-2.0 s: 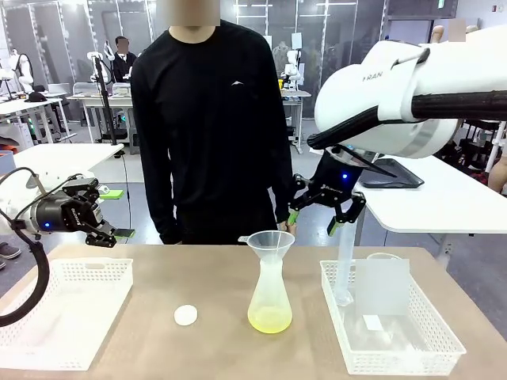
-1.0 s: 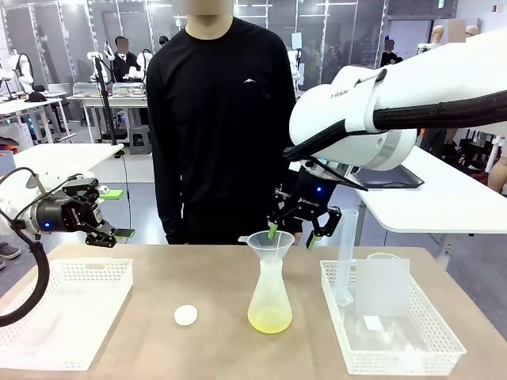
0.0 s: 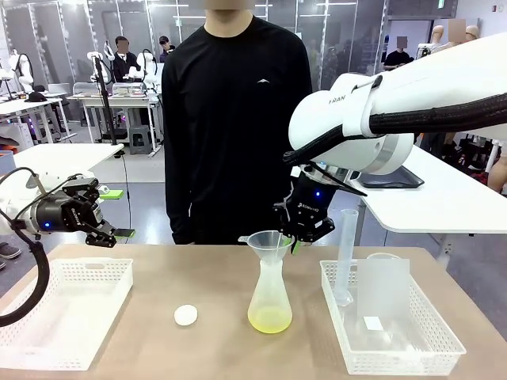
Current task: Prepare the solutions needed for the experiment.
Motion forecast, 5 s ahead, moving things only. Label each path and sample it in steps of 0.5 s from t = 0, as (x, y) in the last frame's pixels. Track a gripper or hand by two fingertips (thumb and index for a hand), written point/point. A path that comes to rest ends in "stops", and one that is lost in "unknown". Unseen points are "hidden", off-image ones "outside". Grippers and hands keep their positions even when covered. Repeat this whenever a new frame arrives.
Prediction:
translucent plastic funnel: (270, 251) (269, 250) (265, 243) (265, 229) (267, 212) (278, 199) (334, 207) (383, 213) (398, 235) (388, 267) (379, 298)
conical flask with yellow liquid: (270, 298) (270, 298) (270, 298) (270, 298) (270, 298) (270, 298) (270, 298) (270, 298) (267, 288) (261, 272) (255, 255)
hand on the right: (294, 246)/(301, 252) (294, 246)/(301, 252) (293, 246)/(300, 252) (292, 246)/(299, 252) (292, 246)/(299, 252) (294, 246)/(301, 252) (295, 245)/(301, 252) (281, 245)/(300, 259) (272, 238)/(290, 255) (265, 226)/(272, 246) (258, 214)/(254, 236)
robot's right gripper: (288, 252)/(286, 251) (286, 250)/(285, 249) (281, 245)/(279, 244) (282, 232)/(280, 231) (286, 210)/(284, 209) (295, 200)/(293, 199) (354, 208)/(352, 207) (417, 212)/(415, 211) (423, 236)/(421, 235) (415, 279)/(413, 278) (398, 297)/(396, 296)

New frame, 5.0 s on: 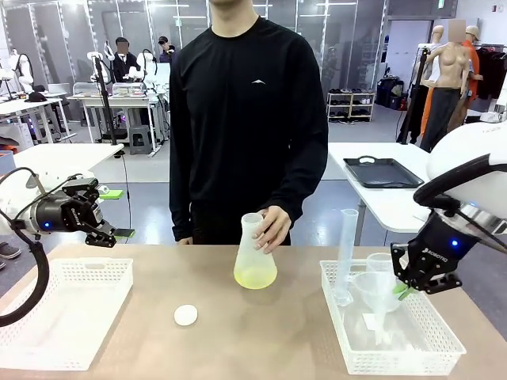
translucent plastic funnel: (379, 298) (389, 308) (399, 316) stops
conical flask with yellow liquid: (255, 255) (244, 248) (250, 233) (268, 222) (260, 218) (245, 215) (230, 213) (231, 221) (237, 232) (228, 279) (223, 301)
white screw cap: (185, 315) (185, 315) (185, 315) (197, 303) (206, 268) (213, 228) (221, 188) (226, 189) (230, 200) (225, 244) (221, 264)
hand on the left: (192, 248)/(186, 256) (191, 246)/(184, 254) (192, 263)/(181, 276) (204, 289)/(194, 302) (209, 263)/(206, 271) (211, 223)/(216, 226) (213, 183)/(227, 182) (223, 185)/(230, 188) (234, 198)/(231, 208) (233, 243)/(223, 254) (225, 237)/(218, 245)
hand on the right: (258, 214)/(254, 236) (253, 208)/(248, 231) (259, 195)/(255, 212) (266, 190)/(272, 203) (257, 187)/(261, 200) (244, 184)/(242, 197) (230, 182)/(223, 194) (234, 191)/(232, 203) (243, 203)/(249, 216) (274, 218)/(278, 226) (292, 232)/(291, 235)
robot's right gripper: (398, 297)/(396, 296) (400, 305)/(381, 294) (404, 306)/(380, 292) (412, 307)/(375, 287) (407, 292)/(371, 270) (386, 245)/(369, 216) (368, 235)/(371, 199) stops

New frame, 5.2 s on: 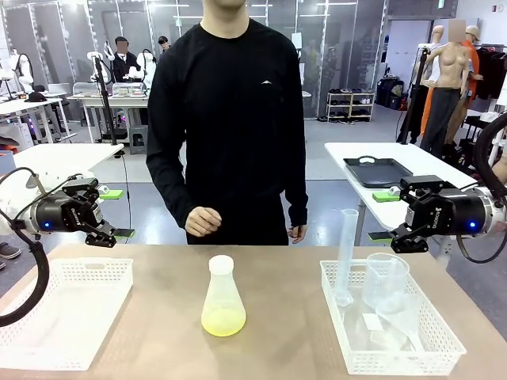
translucent plastic funnel: (401, 317) (401, 317) (401, 317) (401, 317) (401, 317) (401, 317) (401, 317) (385, 266) (373, 198) (384, 166) (390, 165)
white perforated plastic basket: (389, 319) (389, 319) (389, 319) (389, 319) (389, 319) (389, 319) (389, 319) (374, 268) (363, 199) (375, 167) (380, 165)
translucent graduated cylinder: (345, 258) (345, 258) (345, 258) (345, 258) (345, 258) (345, 258) (345, 258) (343, 218) (338, 166) (353, 141) (363, 142)
translucent plastic beaker: (385, 282) (385, 282) (385, 282) (385, 282) (385, 282) (385, 282) (385, 282) (375, 241) (365, 185) (374, 154) (382, 155)
hand on the left: (220, 220)/(217, 226) (188, 238)/(182, 244) (203, 238)/(197, 245) (247, 228)/(242, 235) (292, 217)/(287, 224) (331, 269)/(327, 278) (379, 336)/(387, 353) (369, 279)/(372, 290) (362, 202)/(362, 213) (377, 168)/(375, 178) (385, 169)/(383, 177)
hand on the right: (294, 237)/(291, 237) (282, 236)/(282, 239) (284, 231)/(285, 235) (296, 226)/(294, 228) (307, 222)/(304, 221) (318, 219)/(313, 221) (334, 248)/(349, 253) (346, 219)/(355, 227) (347, 169)/(349, 177) (358, 144)/(360, 150) (366, 147)/(369, 153)
robot's left gripper: (122, 198)/(134, 232) (137, 200)/(147, 229) (164, 233)/(172, 235) (162, 234)/(171, 237) (167, 231)/(179, 217) (168, 248)/(186, 217) (170, 248)/(187, 220) (191, 245)/(206, 218) (209, 244)/(223, 218) (208, 260)/(224, 233) (190, 277)/(216, 252)

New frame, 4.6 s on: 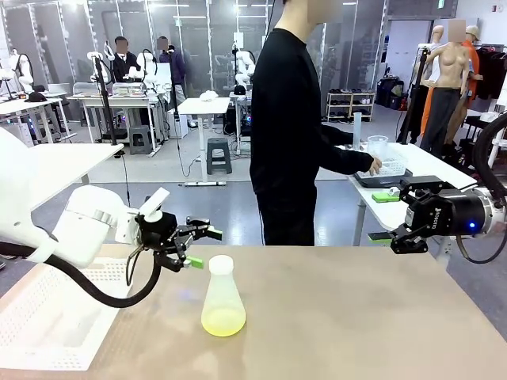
conical flask with yellow liquid: (223, 301) (223, 301) (223, 301) (223, 301) (223, 301) (223, 301) (223, 301) (223, 300) (223, 300) (223, 299) (222, 291)
white screw cap: (221, 264) (221, 264) (221, 264) (221, 264) (221, 264) (221, 264) (220, 264) (220, 264) (220, 263) (221, 262) (222, 254)
translucent graduated cylinder: (356, 138) (365, 143) stops
translucent plastic beaker: (377, 150) (383, 156) stops
hand on the left: (380, 163)/(378, 173) (387, 170)/(384, 178) (338, 189)/(335, 198) (285, 222)/(282, 230) (304, 224)/(300, 231) (342, 209)/(340, 216) (376, 185)/(375, 194) (387, 178)/(386, 187) (390, 181)/(389, 188) stops
hand on the right: (361, 140)/(364, 146) (368, 149)/(371, 155) (340, 160)/(340, 166) (327, 196)/(327, 200) outside outside outside outside outside outside outside
robot's left gripper: (205, 265)/(223, 237) (189, 279)/(216, 254) (194, 286)/(223, 264) (199, 290)/(228, 268) (209, 296)/(239, 275) (219, 298)/(246, 281) (228, 294)/(242, 285) (235, 289)/(239, 286) (236, 287)/(239, 284) (237, 285)/(238, 285) (236, 285)/(244, 280)

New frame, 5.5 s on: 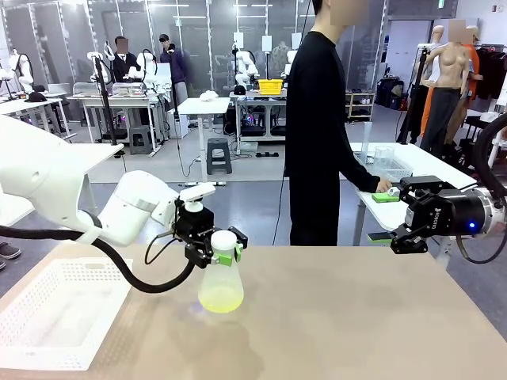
conical flask with yellow liquid: (222, 276) (206, 248) (157, 220) (94, 209) (65, 217) (67, 237) (69, 264) (75, 278) (77, 285) stops
white screw cap: (223, 240) (209, 210) (155, 183) (85, 172) (51, 181) (52, 202) (55, 230) (60, 245) (64, 252) stops
robot's left gripper: (236, 267)/(244, 262) (224, 238)/(233, 233) (171, 209)/(179, 205) (101, 186)/(108, 181) (71, 198)/(77, 193) (75, 214)/(82, 209) (75, 247)/(82, 241) (79, 263)/(87, 256) (82, 271)/(89, 265) (78, 276)/(95, 261) (68, 281)/(96, 257)

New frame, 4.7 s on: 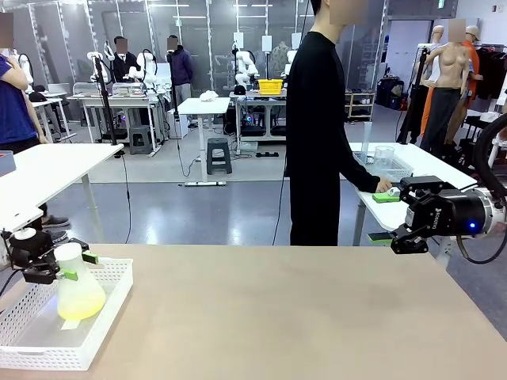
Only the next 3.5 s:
robot's left gripper: (74, 279)/(96, 259) (66, 279)/(94, 256) (66, 279)/(94, 256) (55, 275)/(83, 252) (8, 256)/(44, 242) outside/(33, 236) outside/(29, 235) outside/(21, 232)

